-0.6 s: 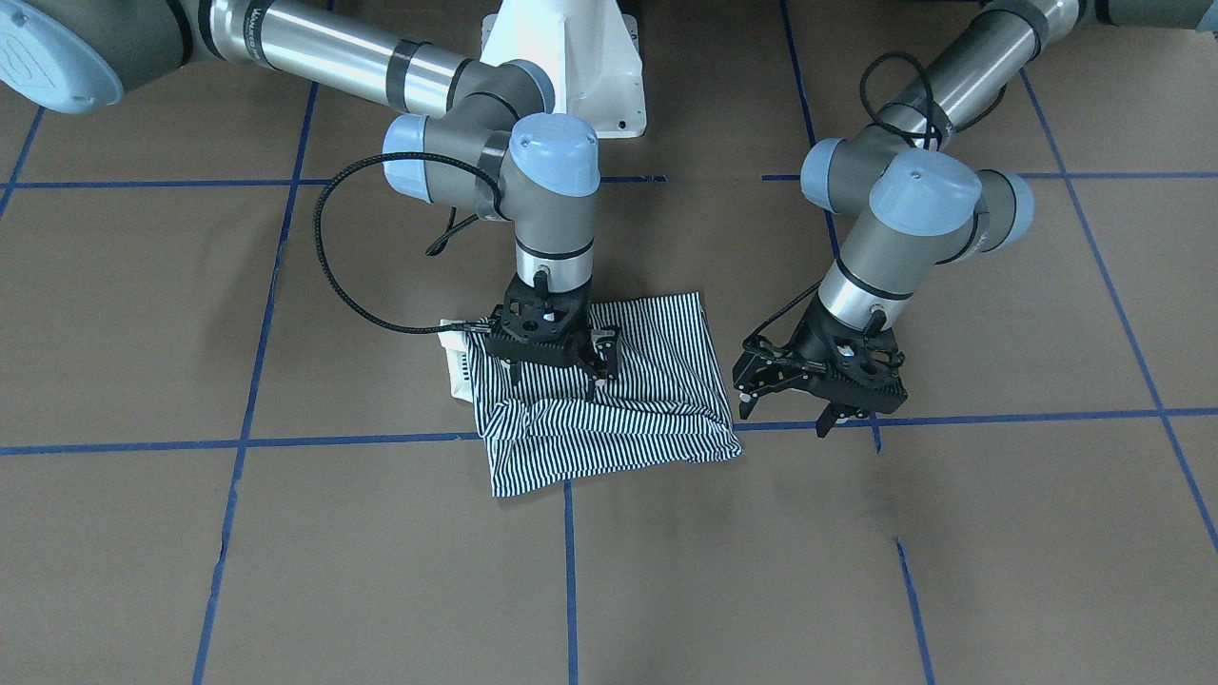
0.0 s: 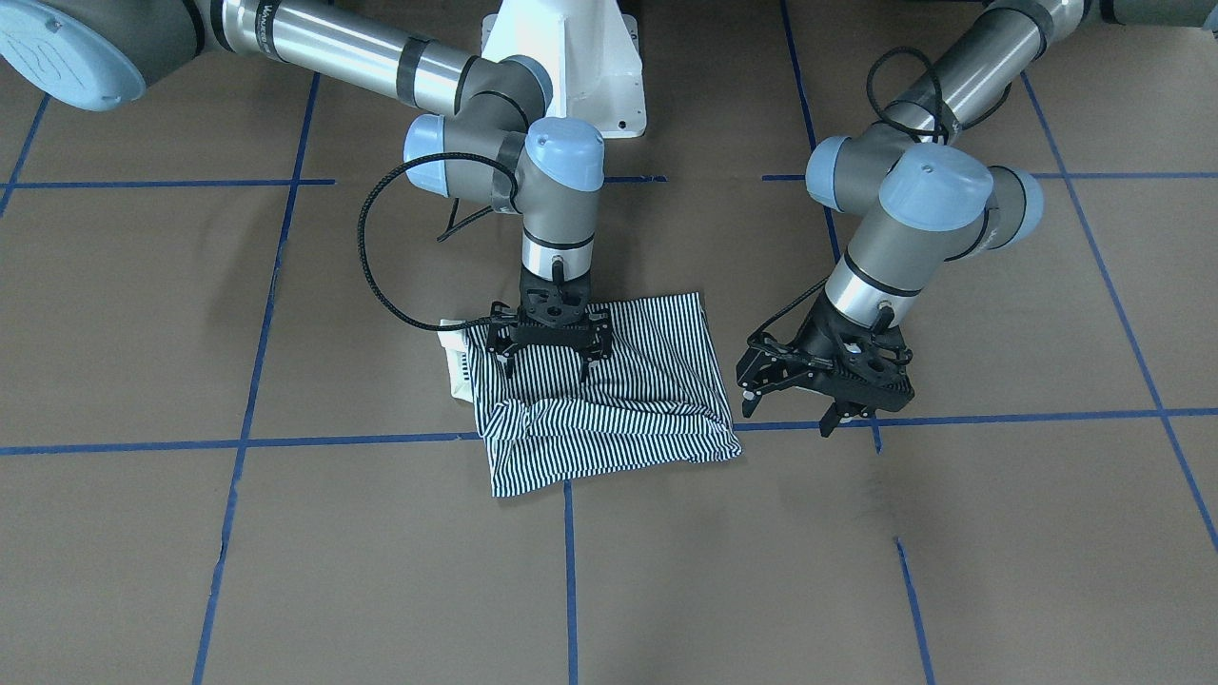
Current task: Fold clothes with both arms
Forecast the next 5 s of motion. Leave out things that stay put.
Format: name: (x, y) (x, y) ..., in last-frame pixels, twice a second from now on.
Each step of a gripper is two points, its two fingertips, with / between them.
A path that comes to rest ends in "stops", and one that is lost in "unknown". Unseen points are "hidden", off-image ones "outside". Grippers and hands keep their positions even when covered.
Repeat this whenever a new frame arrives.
robot's left gripper: (819, 433)/(748, 414) (819, 430)/(747, 411) (817, 428)/(746, 409) (786, 429)/(716, 416) (726, 409)/(658, 401) (728, 413)/(661, 407) (747, 432)/(680, 427) (805, 472)/(734, 469) (837, 491)/(762, 483) (921, 456)/(838, 432) (1198, 386)/(1092, 352)
robot's right gripper: (580, 380)/(513, 377) (554, 428)/(486, 420) (523, 512)/(449, 500) (498, 550)/(416, 538) (484, 543)/(402, 532) (478, 542)/(397, 531) (476, 543)/(395, 531) (471, 542)/(390, 531) (455, 530)/(374, 522) (282, 503)/(191, 510) outside

